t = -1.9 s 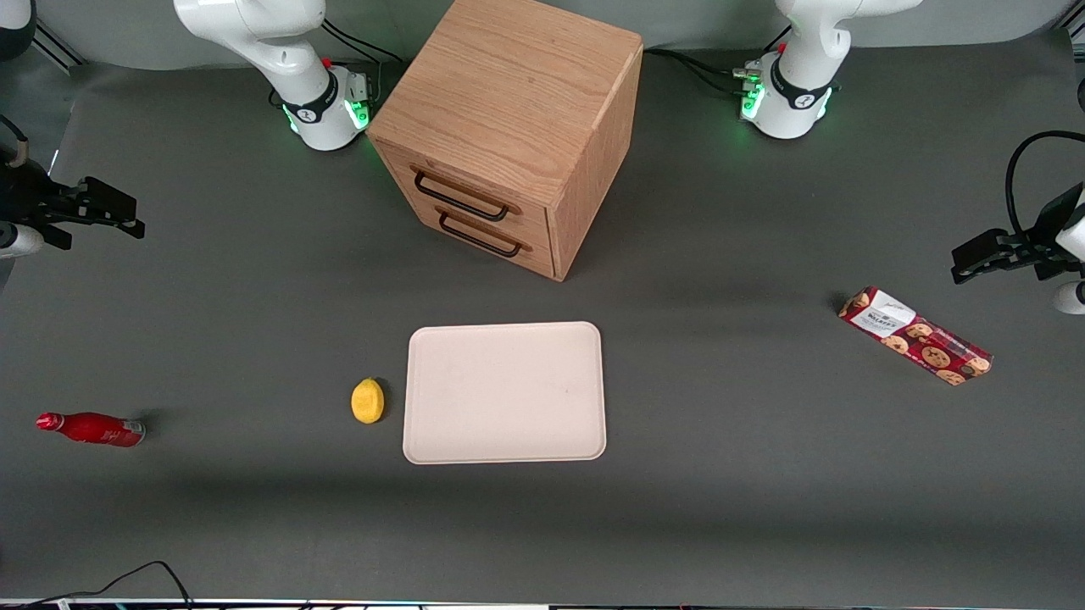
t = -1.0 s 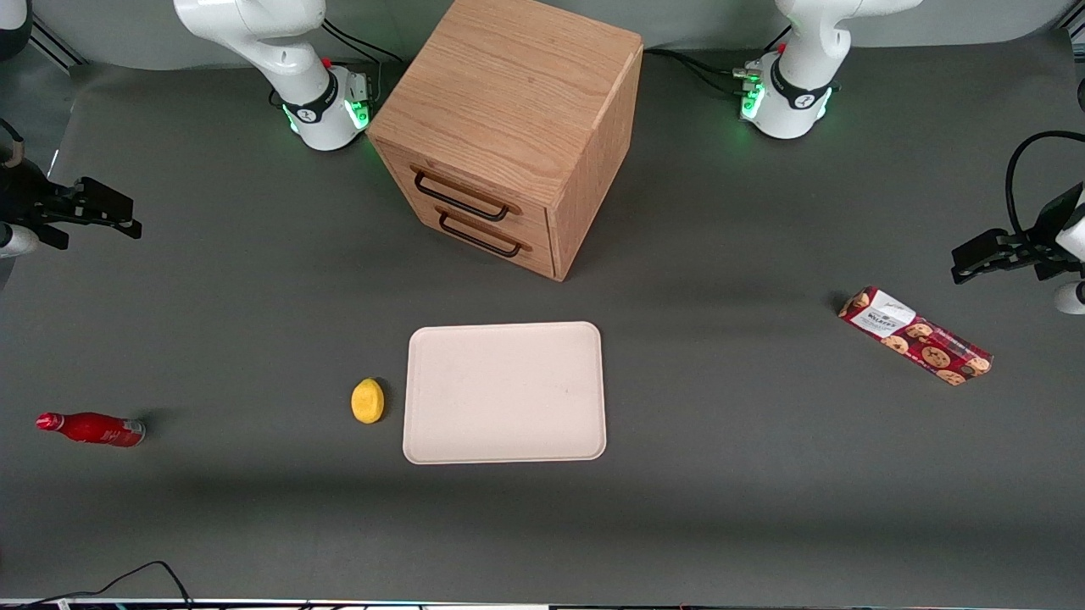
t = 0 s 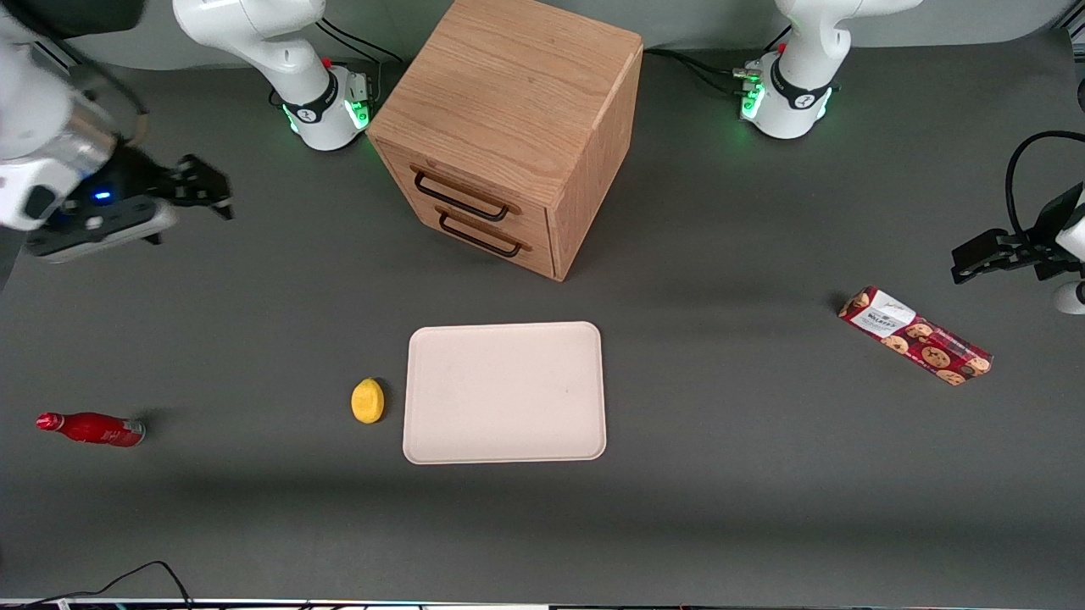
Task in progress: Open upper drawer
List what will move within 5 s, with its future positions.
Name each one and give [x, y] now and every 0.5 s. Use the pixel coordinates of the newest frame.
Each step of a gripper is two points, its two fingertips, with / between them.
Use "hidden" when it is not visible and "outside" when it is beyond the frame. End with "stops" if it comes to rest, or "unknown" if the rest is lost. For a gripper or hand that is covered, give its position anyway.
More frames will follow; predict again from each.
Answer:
upper wooden drawer: [504, 127] [504, 127] [504, 127] [504, 127] [504, 127] [504, 127] [504, 127] [504, 127] [502, 131] [494, 145] [487, 159]
gripper: [162, 238]/[227, 215] [291, 223]/[347, 187] [367, 216]/[413, 175] [403, 221]/[444, 180] [417, 233]/[454, 193] [425, 234]/[459, 194] [430, 233]/[462, 194] [431, 235]/[463, 196] [432, 239]/[462, 201] [429, 252]/[459, 215] [421, 266]/[452, 229]

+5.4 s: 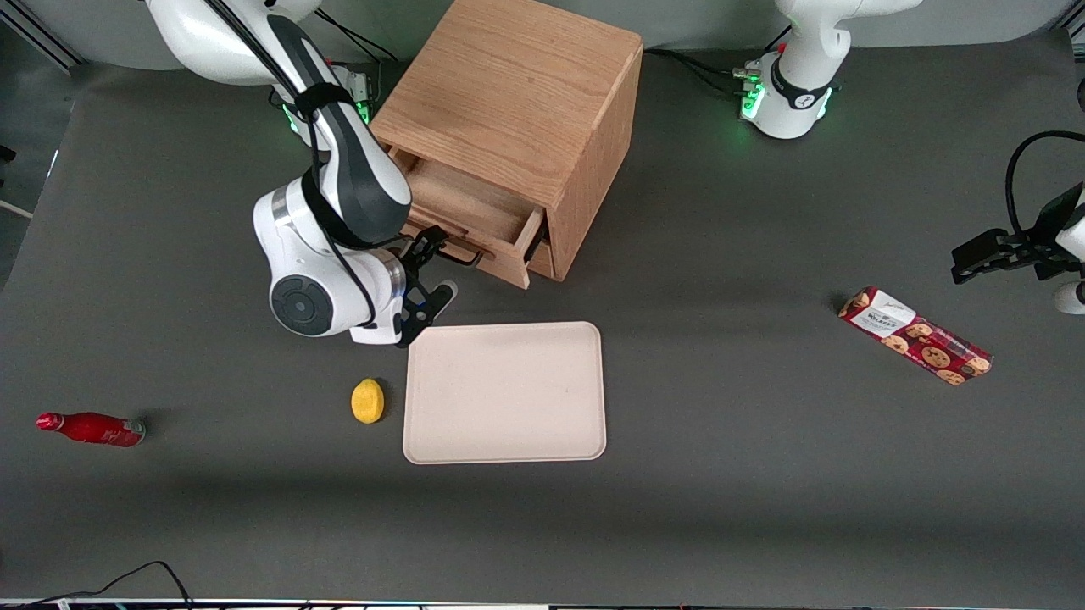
upper wooden drawer: [481, 169] [473, 182] [465, 196] [456, 211] [448, 223] [441, 235] [436, 244] [434, 248] [429, 255] stops
gripper: [409, 278]/[441, 242] [401, 295]/[432, 259] [391, 310]/[424, 275] [382, 326]/[415, 291] [375, 337]/[406, 302] [363, 346]/[395, 311] [352, 355]/[383, 319] [350, 361]/[380, 326] [348, 365]/[378, 329] [313, 368]/[348, 326] [290, 356]/[329, 310]

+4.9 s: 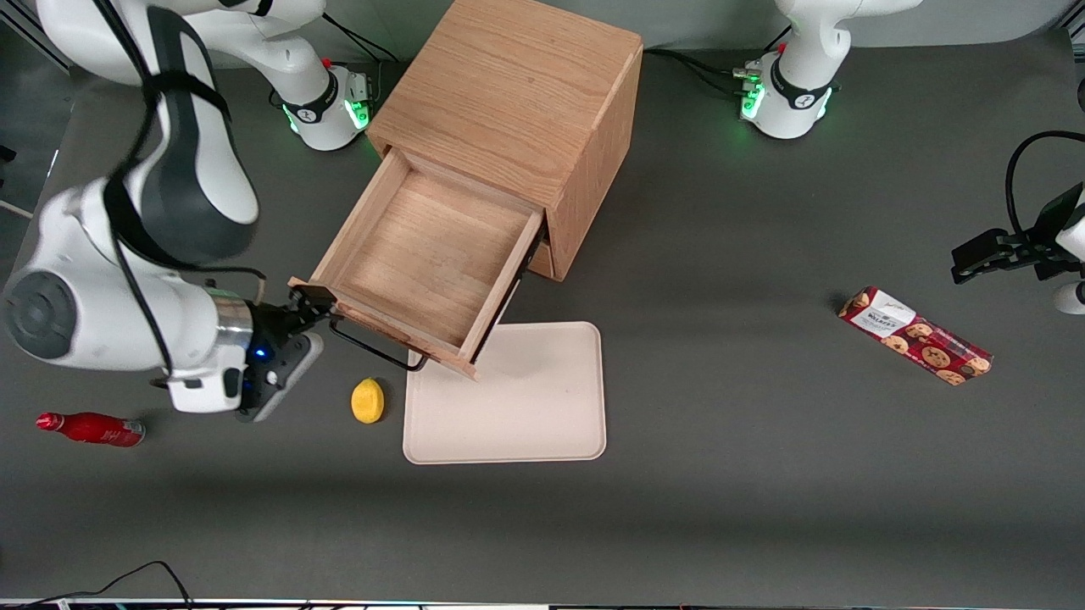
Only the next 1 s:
gripper: [299, 361]/[337, 315] [240, 317]/[289, 277] [183, 268]/[247, 253]

